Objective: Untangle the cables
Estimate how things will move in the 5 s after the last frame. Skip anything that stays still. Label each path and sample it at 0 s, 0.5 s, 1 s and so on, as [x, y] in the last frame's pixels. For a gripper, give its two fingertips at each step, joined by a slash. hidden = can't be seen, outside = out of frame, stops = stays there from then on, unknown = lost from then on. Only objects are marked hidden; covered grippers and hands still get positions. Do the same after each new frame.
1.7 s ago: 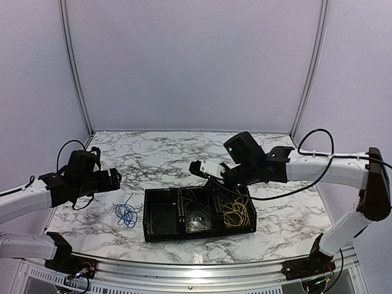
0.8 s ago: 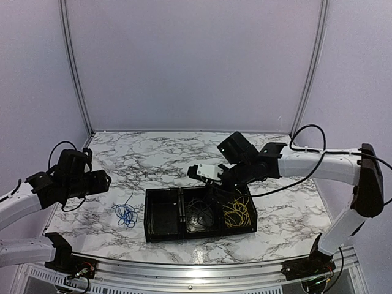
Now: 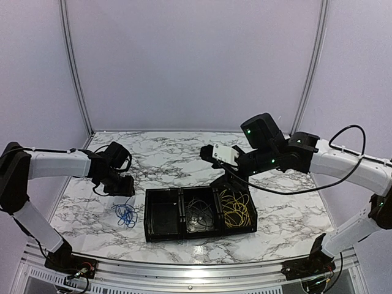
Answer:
blue cable: [126, 213] [125, 212] [128, 200] [131, 185] [122, 197] [121, 196] [116, 191] [111, 184] [126, 176] [160, 171] [143, 167]
blue cable: [126, 216] [126, 215] [129, 204] [133, 191] [125, 206] [124, 206] [119, 209] [115, 211] [138, 215] [184, 226] [169, 205]
robot's left gripper: [124, 193]/[134, 193] [133, 193]/[134, 193] [127, 160]/[127, 160] [117, 146]/[117, 146] [107, 140]/[107, 140] [89, 144]/[96, 141] [101, 169]/[111, 169] [113, 187]/[119, 187] [109, 203]/[112, 202] [103, 196]/[111, 193] [83, 146]/[92, 143]
robot's right gripper: [211, 185]/[214, 167] [213, 185]/[215, 167] [190, 165]/[193, 148] [131, 173]/[136, 158] [108, 162]/[114, 152] [107, 156]/[107, 156] [108, 154]/[108, 154] [102, 145]/[102, 145] [114, 60]/[114, 60] [133, 46]/[133, 46] [114, 42]/[114, 42]

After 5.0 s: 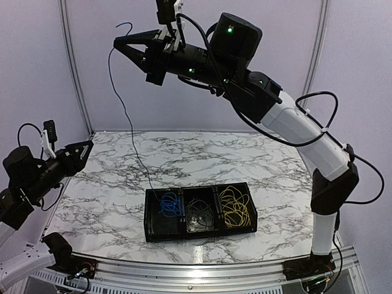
blue cable: [145, 167] [114, 175] [110, 195] [110, 196] [108, 187] [103, 182] [98, 181] [93, 174] [80, 148] [37, 92] [69, 110]
blue cable: [171, 205] [136, 212] [134, 232] [134, 232] [130, 224] [126, 218] [123, 215] [120, 215] [118, 215] stops
robot's left gripper: [83, 147]/[92, 143] [83, 154]/[92, 153] [92, 159]/[102, 160] [101, 156]/[106, 157] [100, 148]/[100, 148] [87, 153]/[87, 153] [84, 155]/[84, 155] [83, 153]/[84, 153] [64, 115]/[64, 115] [31, 39]/[31, 39] [71, 73]/[71, 73]
robot's right gripper: [116, 42]/[116, 42] [99, 38]/[100, 38] [89, 99]/[89, 99] [89, 102]/[89, 102] [96, 116]/[104, 107] [129, 203]/[133, 191] [120, 215]/[123, 205] [119, 218]/[122, 209] [121, 213]/[121, 212] [119, 215]/[119, 214] [112, 203]/[116, 187]

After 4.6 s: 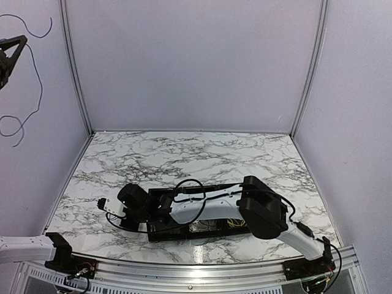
blue cable: [28, 81] [75, 115] [117, 136] [140, 141] [152, 155] [162, 183] [166, 203] [167, 211] [168, 213] [169, 216] [170, 216]
robot's left gripper: [29, 38]/[29, 38] [76, 77]/[76, 77] [116, 103]/[116, 103] [138, 108]/[138, 108] [150, 108]/[150, 108] [171, 164]/[171, 164] [154, 181]/[154, 181] [157, 200]/[157, 200] [159, 203]/[159, 203] [169, 212]/[169, 212] [158, 204]/[174, 206]
robot's right gripper: [119, 215]/[119, 214] [113, 196]/[117, 178] [177, 209]/[177, 189] [230, 153]/[237, 136] [245, 151]/[253, 138] [243, 155]/[252, 142] [244, 159]/[252, 145] [244, 161]/[252, 148] [244, 162]/[252, 148] [245, 166]/[253, 152] [245, 166]/[253, 152]

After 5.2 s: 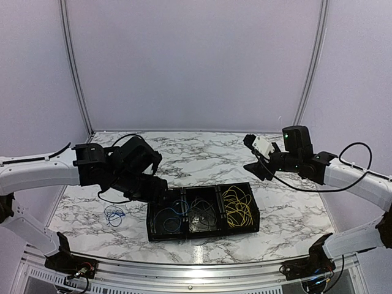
blue cable: [115, 215] [115, 215] [115, 215] [115, 215] [115, 215] [115, 215] [117, 206] [120, 191] [124, 177] [139, 166] [152, 158]
robot's left gripper: [152, 195]/[170, 198] [165, 207]/[180, 213] [169, 211]/[174, 213] [165, 214]/[170, 216] [161, 193]/[174, 199] [108, 205]/[123, 206] [97, 209]/[106, 207] [108, 210]/[109, 210] [113, 175]/[114, 175] [132, 146]/[132, 146] [146, 146]/[146, 146]
robot's right gripper: [245, 167]/[252, 153] [243, 168]/[251, 154] [244, 167]/[252, 152] [244, 167]/[252, 153] [244, 168]/[253, 153] [243, 169]/[251, 154] [242, 170]/[250, 155] [243, 168]/[251, 154] [219, 160]/[223, 144] [167, 144]/[173, 129] [155, 157]/[158, 148]

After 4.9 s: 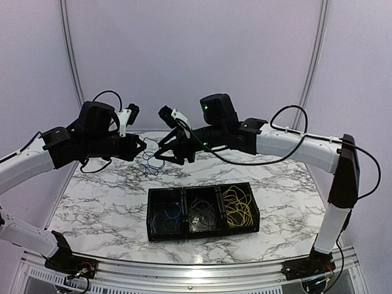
blue cable: [152, 159] [155, 157] [159, 156] [166, 109] [186, 117] [172, 148] [165, 182] [167, 199] [168, 214] stops
robot's left gripper: [146, 146]/[146, 146] [148, 146]/[148, 146] [153, 142]/[160, 142] [147, 173]/[151, 173] [126, 167]/[133, 165] [99, 166]/[112, 161] [92, 173]/[106, 168] [89, 176]/[103, 171] [88, 178]/[104, 173] [84, 178]/[106, 171] [100, 163]/[124, 160]
robot's right gripper: [155, 156]/[159, 146] [153, 148]/[154, 146] [153, 144]/[153, 144] [171, 88]/[171, 88] [176, 82]/[176, 82] [169, 129]/[169, 129] [162, 168]/[162, 168] [162, 191]/[162, 191] [165, 206]/[165, 206] [172, 197]/[176, 179] [224, 148]/[236, 134]

